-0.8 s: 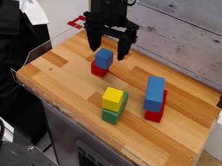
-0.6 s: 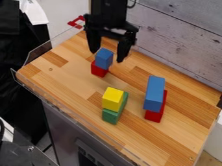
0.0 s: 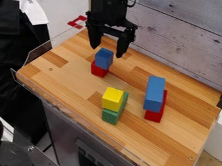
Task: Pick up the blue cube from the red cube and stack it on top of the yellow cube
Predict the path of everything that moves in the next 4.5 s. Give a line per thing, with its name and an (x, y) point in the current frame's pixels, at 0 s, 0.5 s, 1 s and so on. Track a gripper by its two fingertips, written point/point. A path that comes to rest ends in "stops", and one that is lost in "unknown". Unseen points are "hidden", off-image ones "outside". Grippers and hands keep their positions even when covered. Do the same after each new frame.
blue cube: (104, 59) (104, 59) (103, 58) (102, 53) (100, 34) (99, 73) (108, 82) (111, 87) (112, 90) (112, 90)
black robot gripper: (95, 48)/(118, 57) (90, 56)/(113, 65) (88, 62)/(108, 69) (90, 58)/(106, 64) (87, 40)/(106, 50) (85, 79)/(104, 88) (94, 88)/(112, 98) (96, 91)/(116, 102) (93, 91)/(122, 105) (93, 80)/(124, 91)

